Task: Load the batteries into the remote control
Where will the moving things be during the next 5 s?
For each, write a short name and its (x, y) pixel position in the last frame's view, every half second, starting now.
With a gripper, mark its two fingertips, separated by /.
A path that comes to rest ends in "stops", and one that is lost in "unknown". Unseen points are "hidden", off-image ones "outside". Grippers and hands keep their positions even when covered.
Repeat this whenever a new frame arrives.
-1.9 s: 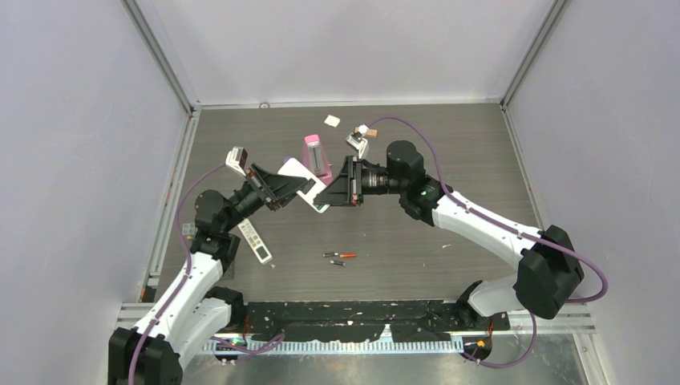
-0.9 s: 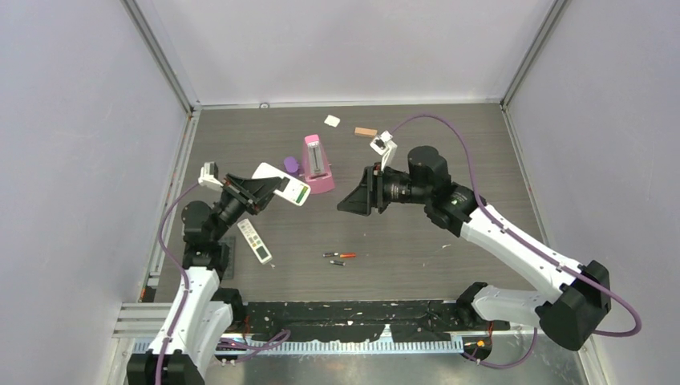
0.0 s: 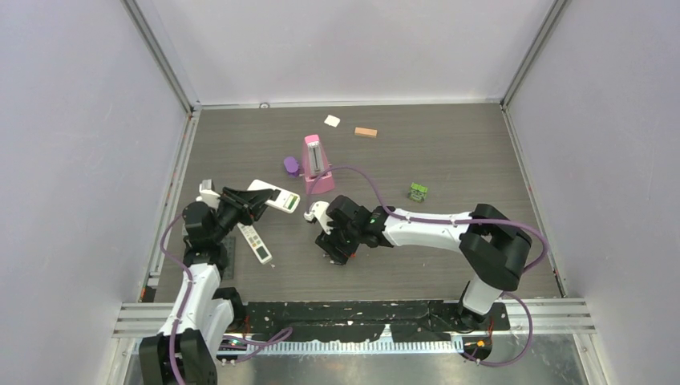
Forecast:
white remote control with open battery compartment: (273, 197) (271, 197) (270, 197) (270, 200) (268, 199) (268, 200) (271, 203) (281, 206) (297, 206) (310, 209) (316, 217)
dark green battery: (330, 254) hidden hidden hidden hidden (324, 246) (326, 242) (329, 230) hidden hidden hidden
robot's left gripper: (271, 193)/(271, 190) (268, 194)/(267, 190) (268, 194)/(267, 191) (268, 197)/(268, 193) (266, 197)/(266, 193) (266, 198)/(266, 194) (268, 200)/(268, 197) (288, 202)/(289, 199) (314, 207)/(315, 206) (319, 214)/(321, 212) (321, 221)/(323, 220)
robot's right gripper: (333, 257)/(342, 241) (333, 255)/(339, 241) (333, 255)/(337, 244) (327, 253)/(333, 237) (324, 253)/(326, 245) (331, 250)/(334, 241) (335, 246)/(336, 243) (342, 225)/(343, 222) (343, 229)/(344, 226) (342, 236)/(343, 233) (338, 242)/(338, 238)

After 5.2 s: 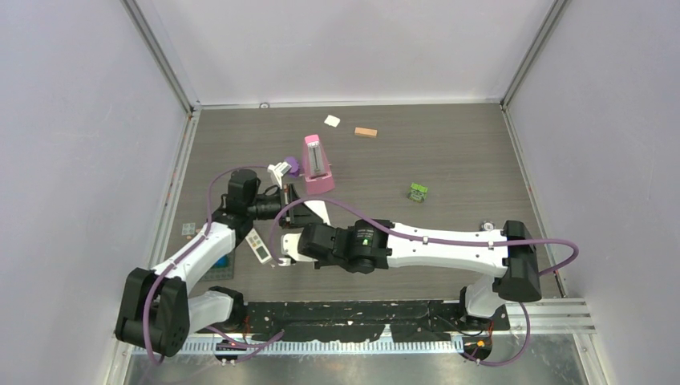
white remote control with open battery compartment: (318, 220) (318, 219) (319, 219) (321, 218) (322, 215) (322, 214) (322, 206) (321, 191) (318, 177) (321, 175) (324, 173)
dark green battery: hidden hidden hidden hidden hidden hidden hidden (335, 205) (333, 191) (336, 188) (338, 186)
robot's left gripper: (321, 222)/(323, 221) (322, 222)/(323, 221) (323, 222)/(324, 221) (325, 219)/(326, 218) (325, 217)/(326, 216) (326, 218)/(327, 217) (328, 211)/(328, 209) (323, 187)/(323, 185) (318, 172)/(317, 169) (321, 168)/(320, 165) (325, 168)/(323, 165)
robot's right gripper: (338, 241)/(338, 238) (337, 244)/(337, 240) (337, 243)/(336, 240) (336, 241)/(336, 237) (335, 241)/(335, 228) (336, 242)/(337, 220) (344, 227)/(356, 202) (343, 193)/(363, 198) (339, 175)/(349, 193) (337, 175)/(342, 190) (337, 175)/(340, 184)

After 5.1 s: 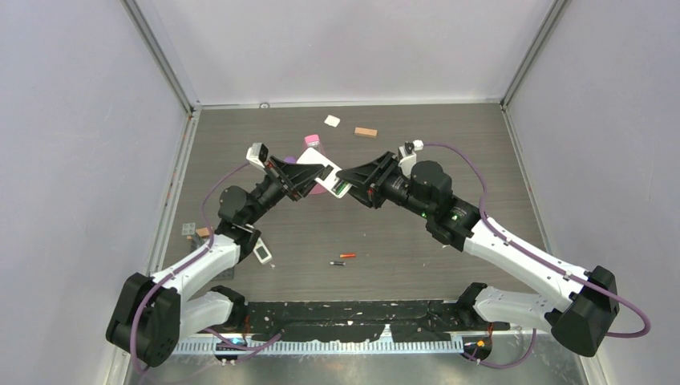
robot's right gripper: (337, 175)/(339, 183) (335, 175)/(337, 181) (330, 178)/(338, 192) (331, 181)/(339, 190) (332, 183)/(337, 188) (346, 161)/(358, 172) (343, 153)/(356, 154) (334, 188)/(343, 183) (335, 190)/(344, 185) (333, 186)/(338, 183) (332, 185)/(338, 182)

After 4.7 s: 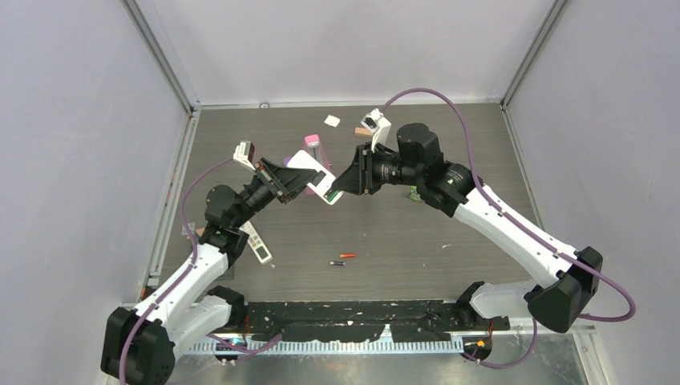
white remote control with open battery compartment: (316, 178) (311, 173) (299, 174) (289, 175) (288, 172) (287, 171) (286, 170) (284, 170) (282, 173) (282, 177) (282, 179)
dark green battery: (330, 192) (328, 187) (316, 186) (306, 185) (305, 182) (304, 180) (302, 180) (300, 180) (299, 183) stops
robot's left gripper: (316, 172)/(316, 170) (314, 167)/(314, 165) (293, 172)/(293, 169) (287, 170)/(288, 168) (287, 168)/(288, 165) (286, 167)/(287, 163) (285, 166)/(286, 163) (282, 165)/(283, 162) (280, 170)/(281, 167) stops
robot's right gripper: (333, 185)/(337, 183) (329, 183)/(345, 176) (331, 138)/(349, 137) (329, 122)/(339, 123) (328, 109)/(334, 113) (332, 116)/(337, 121) (331, 120)/(335, 125) (337, 125)/(340, 130) (351, 142)/(357, 147) (334, 115)/(342, 122) (336, 116)/(342, 124)

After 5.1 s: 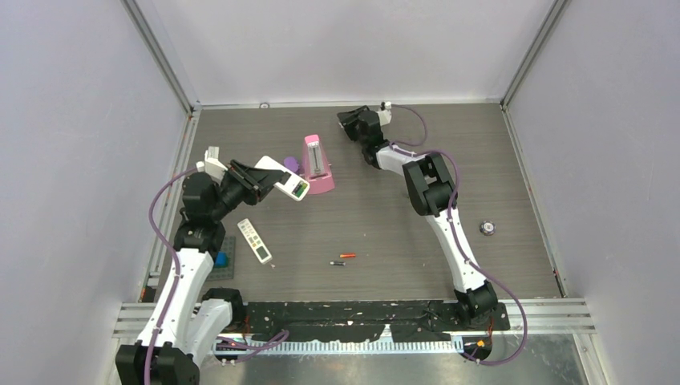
white remote control with open battery compartment: (282, 179) (282, 179) (282, 179) (282, 183) (285, 189) (289, 195) (290, 198) (290, 198) (291, 201) stops
dark green battery: (299, 188) (299, 188) (299, 188) (299, 193) (301, 200) (303, 208) (304, 211) (304, 211) (304, 213) stops
small white battery cover: (343, 124) hidden hidden (368, 153) (388, 179) (389, 179) (390, 179) (386, 182) (373, 204) (365, 218) (365, 218)
robot's left gripper: (280, 174)/(281, 171) (281, 175)/(282, 172) (281, 174)/(282, 171) (280, 179)/(281, 176) (283, 186)/(284, 183) (288, 193)/(289, 190) (289, 195)/(290, 192) (289, 196)/(290, 193) (290, 196)/(291, 194) stops
robot's right gripper: (337, 115)/(342, 122) (343, 122)/(346, 127) (354, 130)/(358, 136) (369, 150)/(373, 156) (387, 177)/(394, 182) (389, 155)/(401, 155) (388, 173)/(397, 171) (392, 175)/(392, 175) (381, 208)/(381, 208) (370, 212)/(384, 220) (363, 201)/(378, 195)

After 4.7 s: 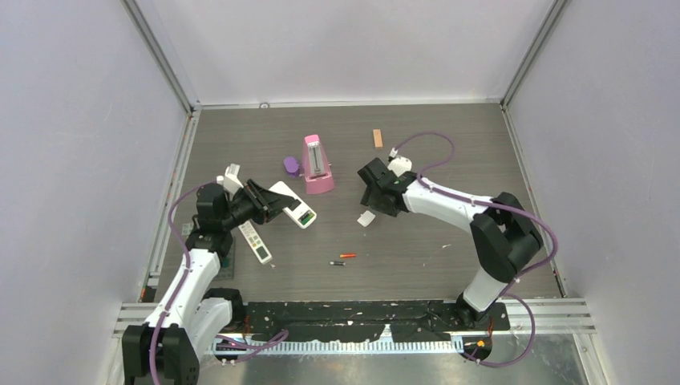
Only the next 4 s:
white remote control with open battery compartment: (292, 204) (291, 205) (290, 206) (287, 205) (284, 203) (283, 192) (279, 177) (275, 169) (273, 169)
dark green battery: (305, 217) (304, 218) (303, 218) (300, 216) (298, 214) (298, 201) (297, 184) (293, 174) (291, 175)
small white battery cover: (365, 218) (364, 219) hidden hidden hidden hidden (309, 169) (297, 159) (291, 161)
robot's left gripper: (291, 201)/(292, 198) (290, 202)/(292, 199) (287, 200)/(288, 197) (282, 198)/(284, 195) (282, 199)/(283, 196) (282, 192)/(283, 189) (279, 171)/(278, 168) (271, 164)/(269, 161) (273, 165)/(271, 162)
robot's right gripper: (369, 202)/(386, 209) (364, 211)/(375, 198) (371, 226)/(373, 210) (364, 214)/(364, 210) (356, 208)/(356, 207) (345, 190)/(346, 190) (305, 168)/(306, 168) (298, 159)/(298, 160) (288, 162)/(288, 162)

